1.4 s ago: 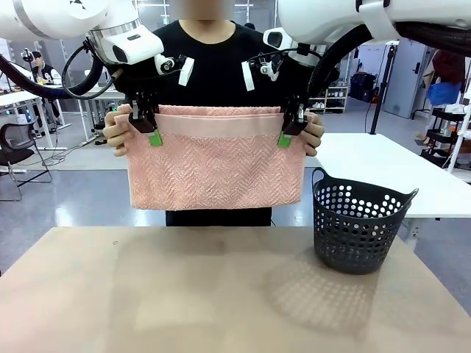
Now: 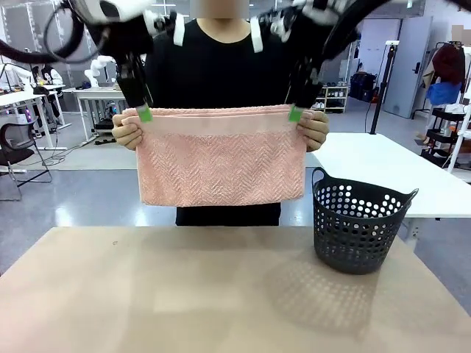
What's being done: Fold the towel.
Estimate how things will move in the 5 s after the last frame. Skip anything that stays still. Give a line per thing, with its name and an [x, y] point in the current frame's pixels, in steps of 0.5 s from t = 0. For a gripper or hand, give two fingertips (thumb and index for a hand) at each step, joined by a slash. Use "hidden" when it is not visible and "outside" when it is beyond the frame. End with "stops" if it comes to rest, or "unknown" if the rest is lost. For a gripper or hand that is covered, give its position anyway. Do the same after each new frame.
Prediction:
pink towel: [221, 156] [214, 195] [207, 235] [209, 254] [216, 260] [235, 263] [240, 263] [241, 263] [242, 263] [238, 276] [231, 299]
hand on the left: [134, 111]/[135, 120] [135, 163]/[130, 171] [135, 215]/[126, 222] [154, 230]/[143, 237] [185, 222]/[174, 228] [250, 219]/[243, 232] [262, 243]/[254, 244] [259, 244]/[252, 254] [245, 230]/[241, 239] [193, 213]/[192, 219] [156, 219]/[151, 224]
hand on the right: [306, 112]/[299, 121] [292, 161]/[293, 173] [277, 211]/[287, 225] [269, 233]/[281, 246] [264, 237]/[275, 245] [269, 240]/[272, 246] [269, 240]/[272, 245] [266, 240]/[270, 245] [262, 237]/[270, 244] [256, 245]/[271, 253] [256, 259]/[268, 265]
robot's left gripper: [146, 120]/[148, 99] [116, 88]/[98, 72] [63, 101]/[35, 94] [64, 105]/[36, 97] stops
robot's right gripper: [291, 99]/[295, 121] [344, 82]/[332, 98] [384, 95]/[360, 104] stops

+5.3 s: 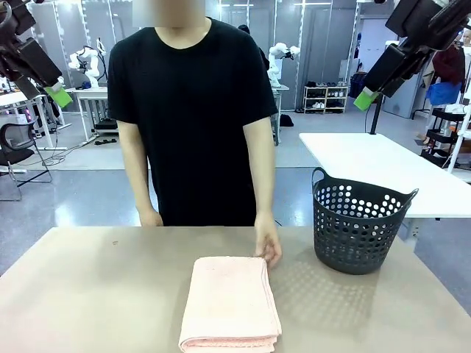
black perforated basket: [358, 224] [361, 223] [357, 220] [372, 175] [378, 139] [370, 138] stops
hand on the left: [161, 227]/[155, 233] [164, 227]/[158, 235] [171, 227]/[164, 236] [215, 225]/[209, 234] [280, 211]/[275, 218] [307, 202]/[299, 207] [312, 202]/[304, 208] [310, 203]/[301, 210] [302, 212]/[291, 219] [300, 209]/[290, 216] [302, 191]/[293, 198]
hand on the right: [257, 257]/[267, 263] [301, 204]/[300, 219] [323, 174]/[315, 186] [339, 149]/[332, 159] [350, 121]/[346, 134] [349, 118]/[346, 133] [347, 130]/[345, 145] [331, 152]/[328, 161] outside outside outside
robot's left gripper: [64, 105]/[35, 97] [64, 105]/[35, 97] [64, 105]/[35, 97] [64, 105]/[35, 97] [81, 122]/[54, 120] [129, 180]/[105, 186] [162, 209]/[140, 219] [181, 241]/[161, 256] [193, 261]/[173, 278] [203, 273]/[185, 291] [212, 283]/[201, 295]

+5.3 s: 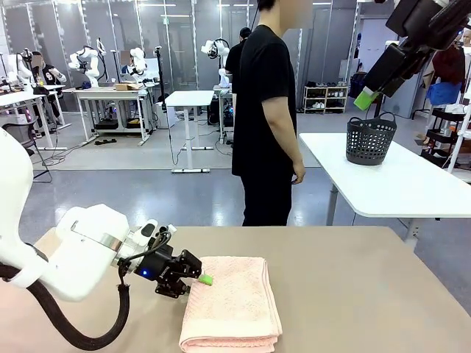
pink towel: [230, 306] [231, 305] [231, 305] [230, 304] [173, 300] [117, 295] [78, 291] [66, 290] stops
hand on the left: [303, 176]/[295, 183] [305, 190]/[295, 196] [306, 190]/[297, 196] [308, 194]/[298, 200] stops
robot's left gripper: [209, 289]/[207, 291] [210, 288]/[207, 292] [210, 288]/[207, 290] [209, 288]/[207, 290] [169, 278]/[166, 281] [97, 276]/[94, 279] [57, 272]/[54, 274] [53, 268]/[38, 278] [48, 262]/[28, 273] [43, 264]/[21, 274] [44, 264]/[22, 274]

